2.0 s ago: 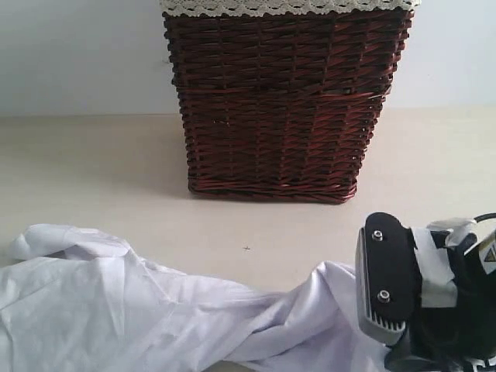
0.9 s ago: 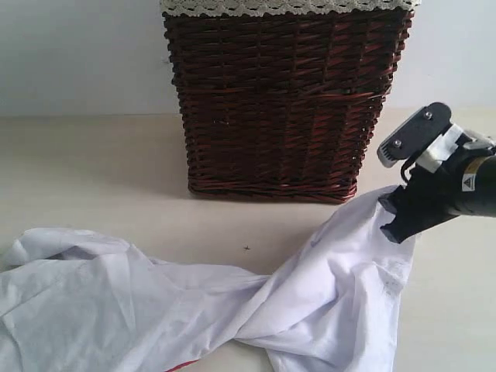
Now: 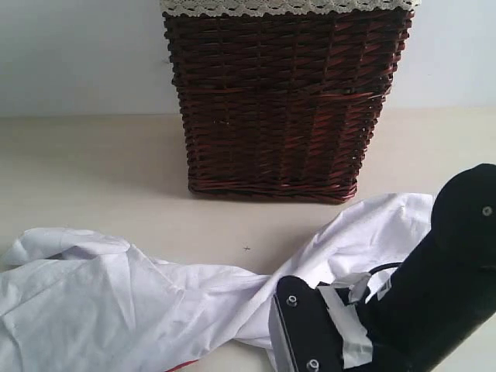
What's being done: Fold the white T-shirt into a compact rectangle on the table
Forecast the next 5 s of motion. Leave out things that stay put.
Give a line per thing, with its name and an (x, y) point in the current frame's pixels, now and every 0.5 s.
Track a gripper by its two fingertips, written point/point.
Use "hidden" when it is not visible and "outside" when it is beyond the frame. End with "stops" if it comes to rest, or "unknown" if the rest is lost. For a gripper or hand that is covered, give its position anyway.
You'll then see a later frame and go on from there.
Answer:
white T-shirt: (215, 306) (215, 306) (213, 310) (206, 301) (197, 288) (191, 277) (212, 286) (256, 303) (265, 305) stops
robot's right gripper: outside outside/(292, 370) outside outside (316, 235)/(317, 233) (312, 166)/(313, 165) (356, 297)/(356, 295) outside (476, 174)/(476, 173) outside outside

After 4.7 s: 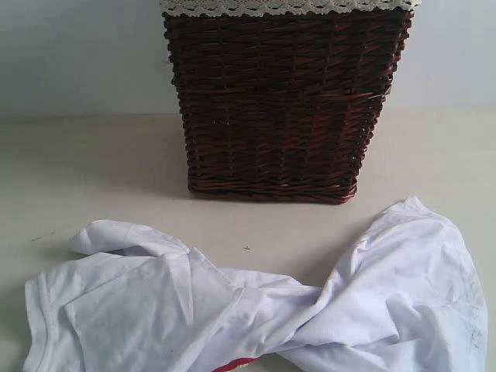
robot's left gripper: outside outside outside (56, 200)/(101, 231) (111, 285)/(135, 287) (110, 261)/(113, 260) (127, 218)/(137, 256) (126, 266)/(134, 307) (124, 263)/(133, 303) (121, 261)/(129, 298) (123, 276)/(130, 305)

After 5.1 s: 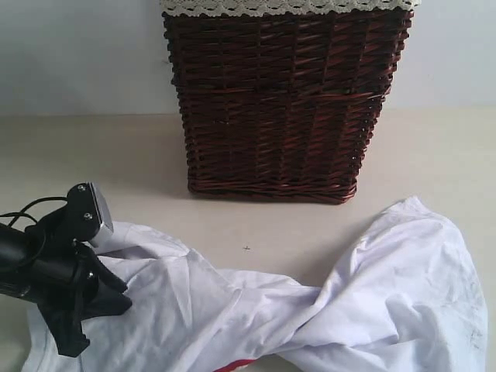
white T-shirt: (265, 305) (251, 284) (237, 264) (248, 266) (260, 275) (267, 281) (267, 281) (267, 281) (267, 279) (268, 278) (275, 276)
robot's left gripper: (125, 289)/(130, 308) (120, 245)/(120, 246) (71, 99)/(72, 100) (121, 109)/(122, 110) (135, 130)/(136, 133) (73, 76)/(107, 95) (152, 146)/(178, 165) (166, 301)/(163, 346) (147, 285)/(147, 286) (159, 292)/(156, 345) (175, 289)/(175, 294)

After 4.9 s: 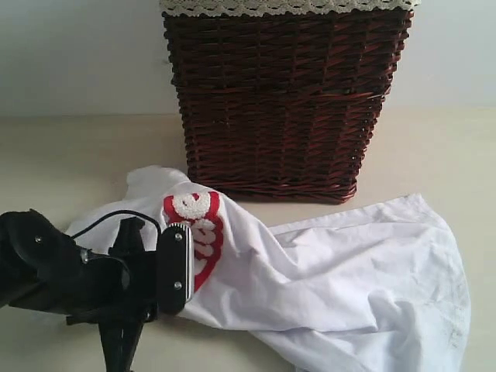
white T-shirt: (273, 276) (284, 278) (293, 279) (293, 279) (293, 279) (293, 279) (294, 278) (296, 277) (298, 279) (290, 291) (278, 299)
robot's left gripper: (173, 303)/(173, 309) (200, 225)/(201, 230) (165, 168)/(191, 213) (133, 283)/(151, 325) (104, 277)/(129, 321) (125, 322)/(157, 354) (145, 302)/(182, 318) (167, 299)/(175, 302) (168, 252)/(170, 254) (153, 337)/(153, 341) (143, 368)/outside

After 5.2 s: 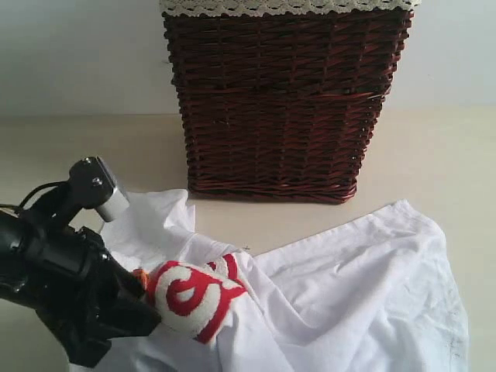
white T-shirt: (275, 300) (274, 300) (274, 300) (274, 300) (274, 300) (274, 300) (274, 300) (273, 300) (272, 302) (269, 304) (261, 308)
robot's left gripper: (145, 299)/(157, 330) (149, 278)/(172, 295) (120, 228)/(144, 239) (93, 350)/(109, 356) (71, 354)/(109, 365) (59, 337)/(95, 345) (46, 360)/(82, 366) (57, 345)/(90, 343) outside outside outside

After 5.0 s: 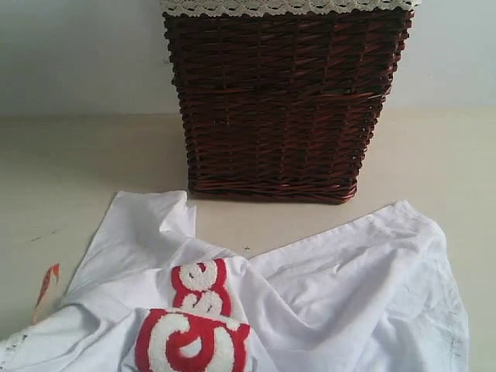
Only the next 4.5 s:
white T-shirt: (261, 308) (256, 312) (256, 312) (256, 312) (256, 312) (257, 308) (248, 298) (219, 283) stops
robot's left gripper: outside outside (19, 355)/(19, 355) (23, 240)/(23, 240) (122, 293)/(122, 294) (137, 296)/(137, 296) (131, 227)/(131, 227) (94, 200)/(94, 200) (96, 101)/(96, 101) outside

